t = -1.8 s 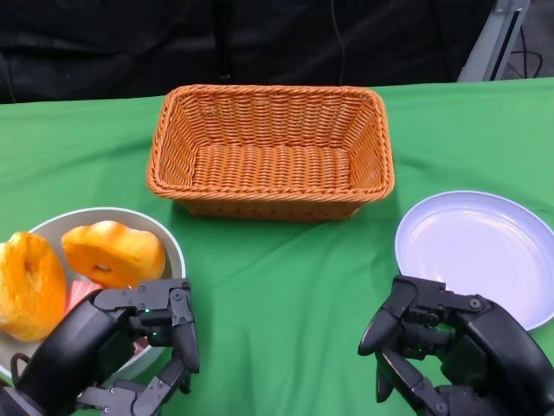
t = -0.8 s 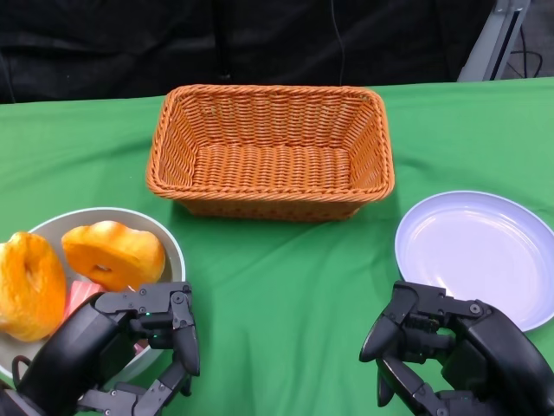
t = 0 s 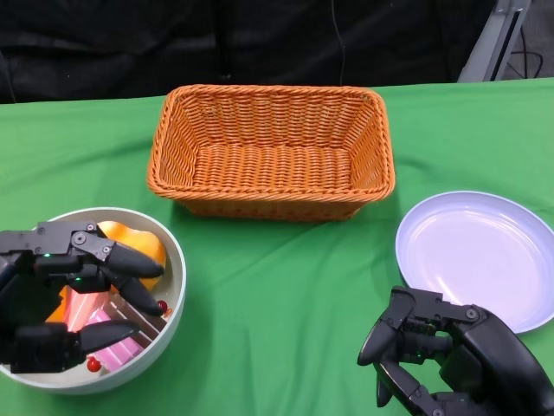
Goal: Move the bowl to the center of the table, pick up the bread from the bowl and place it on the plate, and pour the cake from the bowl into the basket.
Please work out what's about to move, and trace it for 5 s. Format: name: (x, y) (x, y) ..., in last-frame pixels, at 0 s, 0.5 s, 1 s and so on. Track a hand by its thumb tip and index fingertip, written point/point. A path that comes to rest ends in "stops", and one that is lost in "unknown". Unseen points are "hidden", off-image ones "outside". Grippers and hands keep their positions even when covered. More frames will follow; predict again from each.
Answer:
grey bowl: (85, 300) (85, 300) (85, 300) (85, 300) (85, 300) (85, 300) (101, 298) (118, 297) (149, 288) (163, 283) (162, 285)
ring-shaped bread: (113, 256) (113, 256) (113, 256) (113, 256) (113, 256) (113, 256) (121, 254) (129, 253) (148, 248) (156, 246) (155, 247)
ring-shaped bread: (28, 287) (28, 287) (28, 287) (28, 287) (28, 287) (28, 287) (45, 295) (62, 303) (95, 302) (113, 304) (109, 306)
pink striped cake slice: (109, 341) (109, 341) (109, 341) (109, 341) (109, 341) (109, 341) (132, 336) (155, 331) (191, 316) (208, 308) (209, 309)
chocolate cake slice: (137, 316) (137, 316) (137, 316) (137, 316) (137, 316) (137, 316) (156, 308) (175, 301) (203, 282) (215, 273) (215, 273)
salmon striped cake slice: (80, 314) (80, 314) (80, 314) (80, 314) (80, 314) (80, 314) (95, 316) (110, 318) (135, 315) (151, 313) (152, 315)
left robot hand: (139, 327)/(164, 271) outside outside outside outside outside outside (55, 316)/(42, 293) (77, 323)/(75, 293) (94, 332)/(97, 297) (80, 323)/(83, 284)
right robot hand: (377, 364)/(359, 363) (375, 362)/(358, 362) (373, 362)/(356, 362) (370, 359)/(353, 359) (367, 357)/(350, 357) (364, 355)/(347, 355) (363, 354)/(346, 354) (362, 352)/(345, 352) stops

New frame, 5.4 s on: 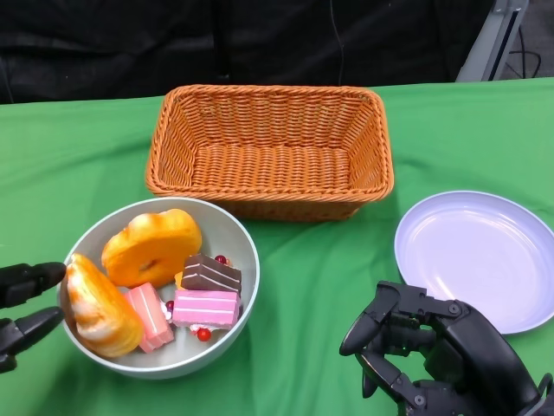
grey bowl: (159, 288) (159, 288) (159, 288) (159, 288) (159, 288) (181, 297) (204, 302) (223, 306) (249, 314) (258, 317) (259, 317)
ring-shaped bread: (152, 248) (152, 248) (152, 248) (152, 248) (152, 248) (168, 258) (191, 262) (209, 265) (235, 270) (245, 273) (247, 273)
ring-shaped bread: (103, 308) (103, 308) (103, 308) (103, 308) (110, 313) (129, 328) (151, 329) (170, 333) (193, 336) (201, 338) (202, 338)
pink striped cake slice: (207, 311) (207, 311) (207, 311) (207, 311) (207, 311) (229, 317) (250, 323) (268, 328) (291, 340) (299, 344) (300, 344)
chocolate cake slice: (213, 276) (213, 276) (213, 276) (213, 276) (213, 276) (231, 281) (253, 286) (271, 291) (296, 301) (304, 305) (306, 305)
salmon striped cake slice: (151, 317) (151, 317) (151, 317) (151, 317) (151, 317) (171, 328) (191, 332) (209, 335) (230, 341) (237, 343) (238, 343)
yellow cake slice: (188, 287) (188, 287) (188, 287) (188, 287) (188, 287) (204, 295) (226, 300) (243, 304) (268, 311) (276, 313) (277, 314)
left robot hand: (63, 312)/(66, 270) (38, 262)/(38, 223) (59, 250)/(54, 219) (79, 250)/(71, 232) (89, 257)/(84, 247) (99, 266)/(102, 271) (118, 268)/(121, 273) (136, 270)/(140, 275) (163, 273)/(166, 278) (173, 275)/(175, 280) (140, 254)/(147, 253)
right robot hand: (358, 354)/(340, 354) (357, 353)/(339, 353) (357, 353)/(338, 353) (356, 353)/(338, 353) (356, 353)/(337, 353) (350, 352)/(332, 352) (345, 349)/(328, 350) (345, 348)/(327, 349) (344, 348)/(327, 349) stops

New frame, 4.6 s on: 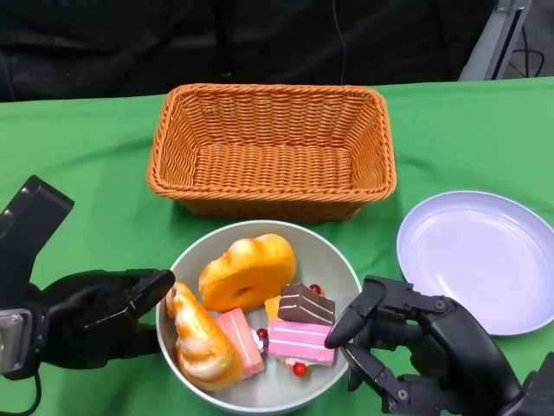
ring-shaped bread: (202, 338) (202, 338) (202, 338) (202, 338) (202, 338) (202, 338) (202, 338) (202, 338) (202, 338) (208, 342) (216, 348)
pink striped cake slice: (300, 344) (300, 344) (300, 344) (300, 344) (300, 344) (300, 344) (300, 344) (300, 344) (300, 344) (305, 338) (312, 328)
salmon striped cake slice: (238, 343) (238, 343) (238, 343) (238, 343) (238, 343) (238, 343) (238, 343) (238, 343) (238, 343) (243, 343) (251, 343)
left robot hand: (174, 275)/(176, 280) (132, 249)/(140, 246) (74, 251)/(83, 224) (84, 263)/(95, 245) (94, 275)/(107, 266) (91, 270)/(106, 263) (90, 263)/(103, 256) (91, 259)/(102, 252) stops
right robot hand: (343, 346)/(325, 347) (344, 345)/(326, 344) (351, 343)/(333, 344) (366, 343)/(348, 341) (381, 342)/(364, 339) (367, 342)/(337, 288) (323, 322)/(294, 240) (279, 308)/(254, 227) (260, 306)/(236, 227) (253, 304)/(228, 228) (248, 303)/(222, 236)

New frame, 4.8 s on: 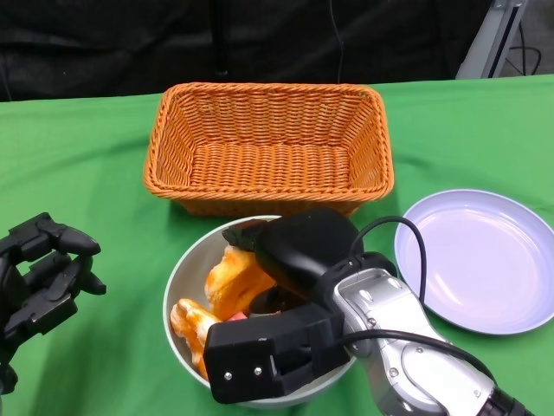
ring-shaped bread: (247, 276) (245, 278) (243, 280) (239, 260) (247, 255) (266, 261) (346, 241) (432, 231) (476, 274) (480, 265) (481, 250)
right robot hand: (249, 306)/(222, 233) (246, 300)/(220, 239) (243, 293)/(218, 246) (239, 268)/(217, 223) (250, 257)/(230, 212) (273, 258)/(255, 211) (354, 240)/(342, 193) (441, 231)/(435, 188) (487, 269)/(481, 234) (497, 256)/(490, 222) (497, 254)/(501, 203)

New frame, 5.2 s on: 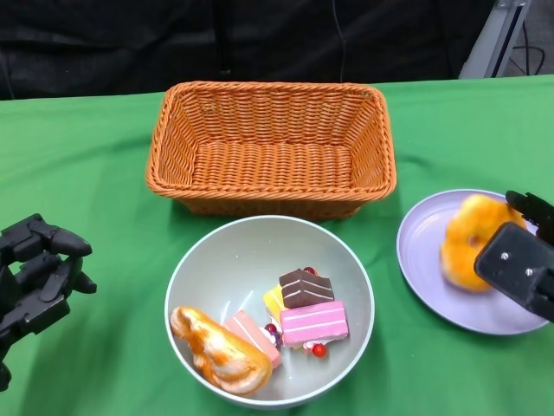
ring-shaped bread: (483, 243) (470, 236) (459, 231) stops
left robot hand: (79, 257)/(92, 250) (79, 257)/(92, 250) (80, 258)/(93, 251) (85, 259)/(98, 253) (91, 261)/(103, 255) (95, 260)/(103, 255) (99, 260)/(102, 255) (98, 260)/(102, 255) stops
right robot hand: (497, 257)/(506, 196) (443, 256)/(448, 171) (386, 259)/(385, 159) (314, 281)/(302, 194) (243, 303)/(218, 229) (231, 338)/(199, 255) (223, 368)/(186, 278) (227, 377)/(193, 289) (226, 384)/(194, 297) (224, 391)/(195, 304) (222, 396)/(196, 310)

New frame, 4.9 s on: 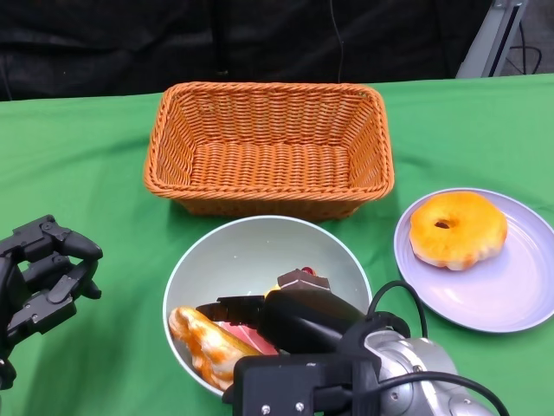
grey bowl: (268, 312) (267, 313) (266, 313) (263, 311) (263, 303) (269, 288) stops
ring-shaped bread: (221, 351) (218, 350) (216, 350) (215, 350) (216, 338) (221, 307) (224, 300) (226, 289) (247, 258) (301, 225) (399, 198)
chocolate cake slice: (306, 289) (304, 289) (303, 290) (299, 288) (300, 279) (308, 266) hidden (309, 267) hidden hidden (309, 267)
salmon striped cake slice: (248, 341) (247, 340) (246, 340) (245, 339) (246, 331) (251, 312) hidden hidden hidden (248, 307) (248, 307)
yellow cake slice: (281, 310) hidden hidden hidden hidden hidden hidden (286, 288) stops
right robot hand: (222, 397)/(196, 310) (220, 392)/(196, 310) (217, 387)/(197, 311) (216, 383)/(198, 315) (216, 366)/(203, 305) (223, 330)/(216, 278) (231, 320)/(225, 273) (234, 304)/(243, 258) (256, 275)/(271, 227) (310, 247)/(332, 200) (405, 224)/(437, 184)

